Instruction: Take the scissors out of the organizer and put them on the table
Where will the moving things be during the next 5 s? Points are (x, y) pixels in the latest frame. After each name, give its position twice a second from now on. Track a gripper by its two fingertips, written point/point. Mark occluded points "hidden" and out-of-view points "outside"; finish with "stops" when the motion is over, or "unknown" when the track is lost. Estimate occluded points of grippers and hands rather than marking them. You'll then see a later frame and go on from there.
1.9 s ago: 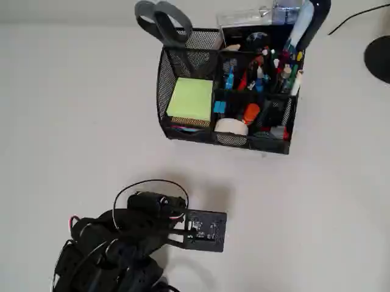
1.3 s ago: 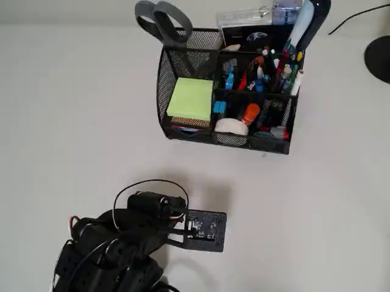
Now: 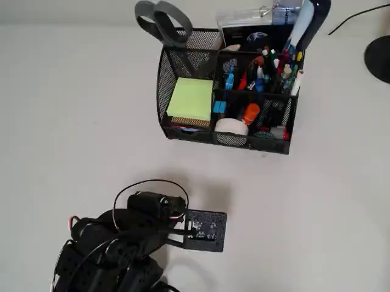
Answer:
black robot gripper: (179, 201)/(182, 206) (174, 196)/(177, 201) (164, 167)/(168, 174) (142, 85)/(153, 114) (142, 13)/(160, 45) (151, 1)/(166, 30) (158, 6)/(170, 28) (165, 12)/(171, 22) (161, 9)/(166, 16) (131, 3)/(137, 9) (144, 64)/(151, 70)

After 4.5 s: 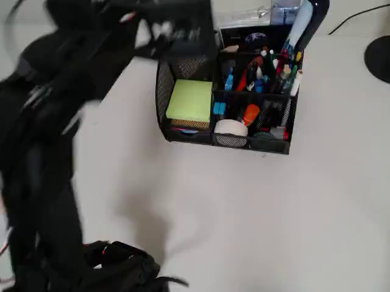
gray-handled scissors: hidden hidden hidden (203, 182) (219, 177) (223, 177) (234, 193) (247, 221) stops
black robot gripper: (131, 3)/(137, 9) (144, 64)/(151, 70) (157, 125)/(164, 131) (172, 167)/(187, 171) (158, 167)/(208, 176) (127, 158)/(211, 177) (145, 166)/(216, 179) (163, 170)/(211, 175) (152, 164)/(163, 169) (156, 193)/(159, 198) (160, 193)/(162, 199)

